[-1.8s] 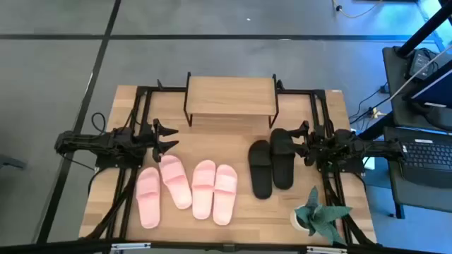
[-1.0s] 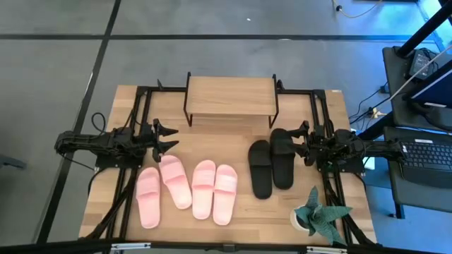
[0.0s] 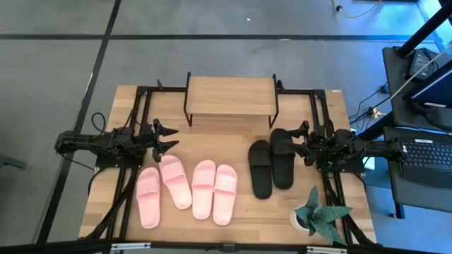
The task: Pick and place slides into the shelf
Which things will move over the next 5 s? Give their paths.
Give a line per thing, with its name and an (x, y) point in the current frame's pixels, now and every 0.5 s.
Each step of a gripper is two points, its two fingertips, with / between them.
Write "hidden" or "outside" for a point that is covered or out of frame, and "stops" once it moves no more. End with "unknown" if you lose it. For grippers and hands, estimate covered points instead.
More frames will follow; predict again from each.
robot's right gripper: (286, 143)/(285, 132) (286, 143)/(285, 132) (287, 142)/(286, 132) (289, 141)/(288, 130) (289, 141)/(288, 130) (289, 141)/(288, 129) (291, 130)/(294, 118) (280, 128)/(283, 115) (265, 134)/(268, 120) (262, 141)/(263, 128) (276, 149)/(277, 136)

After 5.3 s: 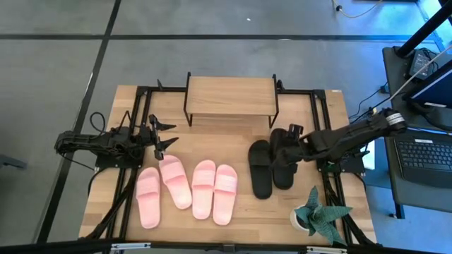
robot's left gripper: (177, 127)/(179, 138) (176, 126)/(179, 138) (192, 143)/(192, 154) (204, 172)/(200, 181) (204, 161)/(202, 170) (203, 137)/(202, 147) (205, 137)/(205, 147) (203, 158)/(202, 168) (201, 159)/(201, 169) stops
robot's right gripper: (280, 154)/(282, 141) (276, 161)/(277, 149) (263, 161)/(264, 148) (257, 164)/(257, 151) (253, 150)/(252, 137) (239, 132)/(238, 119) (235, 131)/(234, 118) (236, 167)/(233, 153) (221, 193)/(219, 180) (221, 200)/(220, 188) (227, 190)/(228, 179)

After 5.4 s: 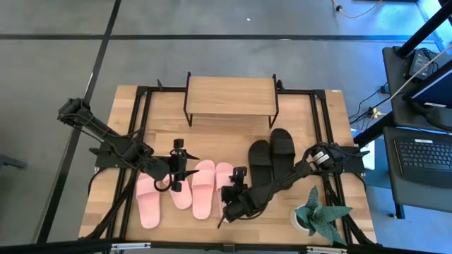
pink slide sandal: (224, 191) (229, 189) (234, 165) (239, 116) (240, 94) stops
robot's right gripper: (229, 184)/(230, 177) (229, 177)/(229, 177) (233, 158)/(233, 158) (242, 100)/(242, 100) (247, 78)/(247, 78) (242, 84)/(242, 84) (242, 86)/(243, 84) (242, 88)/(244, 82) stops

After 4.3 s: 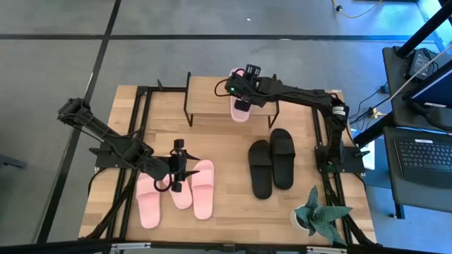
pink slide sandal: (203, 189) (203, 189) (203, 189) (203, 189) (203, 189) (203, 189) (203, 189) (203, 185) (202, 181) (201, 181) (202, 177)
robot's left gripper: (200, 160)/(200, 170) (200, 162)/(199, 173) (200, 163)/(199, 173) (199, 165)/(198, 176) (198, 177)/(196, 187) (204, 182)/(203, 192) (206, 181)/(206, 190) (206, 178)/(206, 187) (203, 170)/(203, 177) (202, 172)/(202, 172) (203, 167)/(203, 167)
robot's right gripper: (242, 87)/(245, 79) (242, 89)/(245, 81) (241, 94)/(244, 85) (238, 127)/(239, 117) (240, 170)/(240, 159) (240, 164)/(241, 153) stops

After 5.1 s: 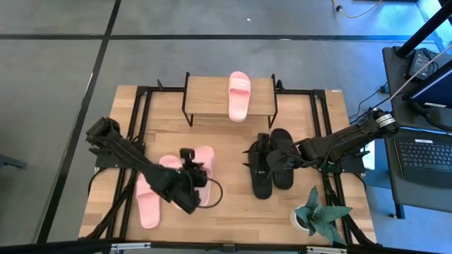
pink slide sandal: (202, 176) (208, 135) (212, 112) (215, 102) (215, 95) (217, 95) stops
robot's left gripper: (204, 162)/(204, 162) (205, 115)/(205, 115) (217, 98)/(217, 98) (217, 89)/(217, 89) (216, 84)/(216, 84) (219, 82)/(219, 82) (222, 84)/(222, 85) (222, 84)/(222, 87) (222, 82)/(222, 88) stops
robot's right gripper: (243, 164)/(243, 154) (246, 163)/(246, 153) (248, 156)/(248, 146) (259, 150)/(260, 140) (265, 146)/(266, 136) stops

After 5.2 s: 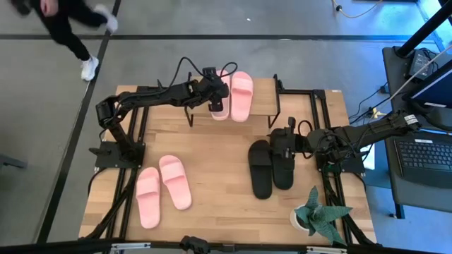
robot's left gripper: (221, 81)/(222, 90) (221, 81)/(223, 93) (219, 92)/(220, 105) (226, 131)/(224, 145) (213, 151)/(210, 165) (205, 160)/(200, 174) (202, 160)/(198, 174) stops
robot's right gripper: (266, 147)/(267, 137) (266, 147)/(267, 137) (266, 147)/(267, 137) (266, 153)/(266, 143) (270, 146)/(271, 137) (270, 152)/(271, 143) (279, 157)/(281, 148) (278, 161)/(279, 152) (281, 160)/(281, 152) (278, 159)/(278, 151) (283, 154)/(284, 146)

